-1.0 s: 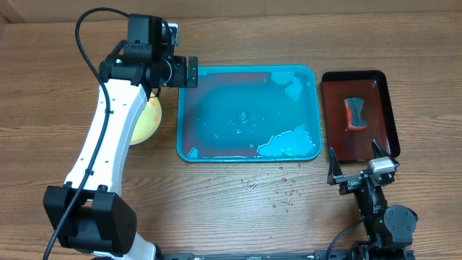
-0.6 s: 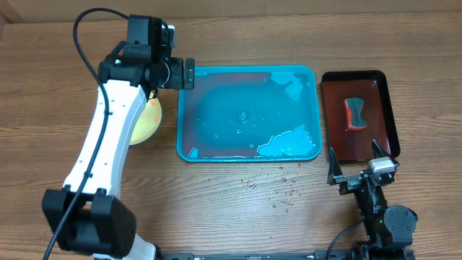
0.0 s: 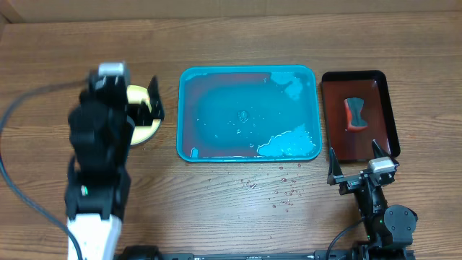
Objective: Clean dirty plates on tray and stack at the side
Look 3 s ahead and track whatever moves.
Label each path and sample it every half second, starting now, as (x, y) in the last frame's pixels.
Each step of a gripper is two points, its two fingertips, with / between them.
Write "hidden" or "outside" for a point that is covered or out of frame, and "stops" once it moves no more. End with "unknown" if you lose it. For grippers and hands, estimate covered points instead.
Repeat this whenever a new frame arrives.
robot's left gripper: (109, 82)/(153, 81) (116, 144)/(157, 141) (120, 155)/(159, 152) stops

